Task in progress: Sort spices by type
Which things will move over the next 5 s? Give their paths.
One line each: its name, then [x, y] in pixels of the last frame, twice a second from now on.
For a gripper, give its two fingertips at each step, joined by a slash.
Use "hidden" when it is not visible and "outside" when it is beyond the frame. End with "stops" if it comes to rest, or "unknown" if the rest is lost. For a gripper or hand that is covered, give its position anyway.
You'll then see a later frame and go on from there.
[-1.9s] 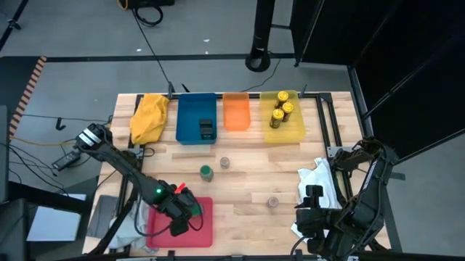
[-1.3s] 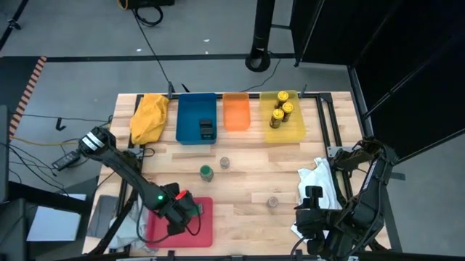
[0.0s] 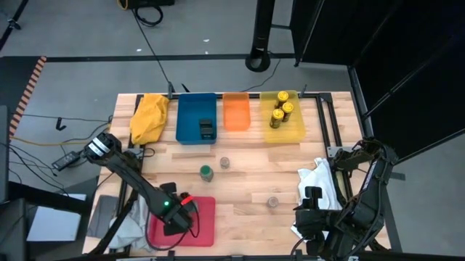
green-capped spice jar: [188, 209] [185, 209] hidden hidden [164, 216] [162, 217] [158, 216] [153, 216] [152, 214] [155, 211] [157, 211]
robot's left gripper: [174, 204]/[175, 215] [163, 205]/[164, 216] [148, 206]/[148, 217] [157, 209]/[158, 220] [158, 210]/[160, 221] [159, 213]/[164, 222] [145, 216]/[149, 226] [142, 213]/[146, 223] [143, 211]/[146, 222] [144, 207]/[146, 218] [145, 206]/[146, 218]

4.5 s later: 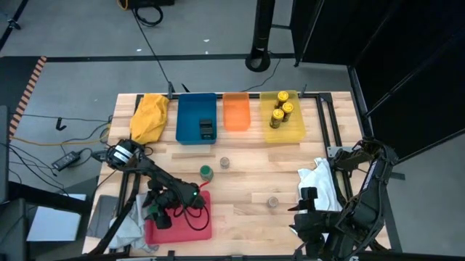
green-capped spice jar: [155, 211] [157, 211] [160, 213] [164, 214] stops
robot's left gripper: [144, 207]/[146, 218] [145, 206]/[146, 218] [154, 208]/[155, 220] [157, 210]/[157, 221] [158, 208]/[158, 219] [161, 197]/[160, 209] [200, 167]/[200, 179] [213, 160]/[212, 172] [209, 164]/[206, 175] stops

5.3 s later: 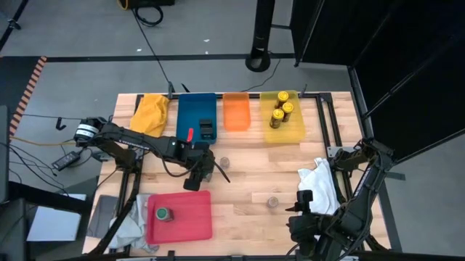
green-capped spice jar: [206, 173] [206, 173] [205, 170] [207, 173] [198, 192] [193, 201] [191, 205] [189, 208] stops
robot's left gripper: [208, 166]/[206, 176] [208, 165]/[206, 175] [208, 162]/[207, 172] [209, 166]/[208, 176] [200, 183]/[200, 194] [190, 196]/[192, 207] [189, 199]/[190, 210] [189, 201]/[191, 214] [189, 206]/[189, 220] [189, 211]/[188, 226] [194, 203]/[192, 218]
robot's right gripper: [287, 224]/[286, 210] [287, 224]/[286, 210] [287, 224]/[286, 210] [287, 224]/[286, 210] [287, 223]/[286, 209] [285, 223]/[284, 209] [284, 224]/[284, 210] [283, 223]/[283, 209] [279, 218]/[280, 202] [275, 208]/[276, 190] [278, 197]/[280, 181]

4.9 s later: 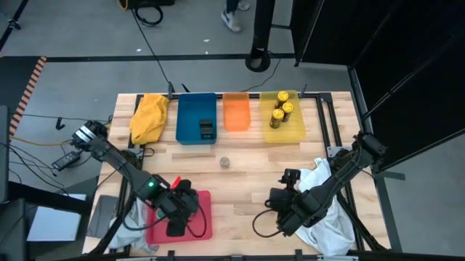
robot's left gripper: [194, 205]/[192, 220] [197, 197]/[195, 212] [191, 189]/[189, 205] [188, 183]/[187, 200] [186, 179]/[186, 195] [186, 179]/[186, 195] [186, 179]/[186, 195] [187, 176]/[187, 192] [188, 171]/[187, 187] [185, 161]/[185, 177] [184, 161]/[185, 176]
robot's right gripper: [277, 197]/[280, 182] [268, 207]/[271, 190] [274, 205]/[277, 189] [270, 211]/[272, 195] [266, 214]/[267, 199] [268, 214]/[269, 199] [267, 209]/[268, 201] [254, 196]/[255, 187] [234, 138]/[237, 130] [242, 97]/[247, 92] [236, 106]/[241, 100]

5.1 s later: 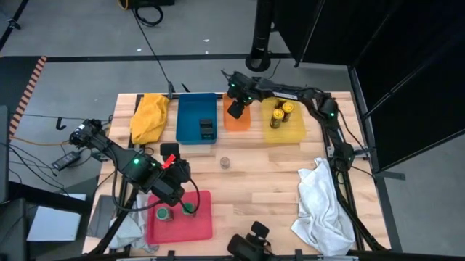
robot's right gripper: [236, 106]/[240, 101] [232, 108]/[236, 100] [234, 109]/[240, 97] [228, 155]/[227, 143] [229, 177]/[224, 163] [223, 168]/[220, 154] [224, 169]/[222, 155] [222, 163]/[222, 160] [225, 164]/[224, 160] [226, 176]/[222, 163] [225, 169]/[223, 155]

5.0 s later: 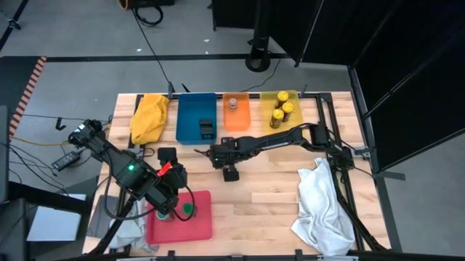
small clear shaker with silver lid: [226, 164] hidden hidden hidden hidden hidden hidden hidden hidden [232, 122] [232, 122]
robot's left gripper: [183, 165]/[184, 181] [183, 165]/[184, 181] [183, 165]/[184, 181] [182, 164]/[183, 180] [182, 164]/[182, 180] [182, 163]/[183, 179] [182, 162]/[183, 178] [182, 162]/[183, 178] [184, 153]/[187, 168] [162, 147]/[167, 165] [161, 170]/[164, 188]
robot's right gripper: [225, 170]/[223, 155] [226, 168]/[225, 160] [232, 154]/[231, 146] [241, 116]/[237, 110] [246, 107]/[239, 104] [246, 108]/[239, 106] [248, 111]/[239, 108] [247, 106]/[237, 101] [245, 104]/[243, 91] [301, 121]/[303, 106] [298, 141]/[299, 129]

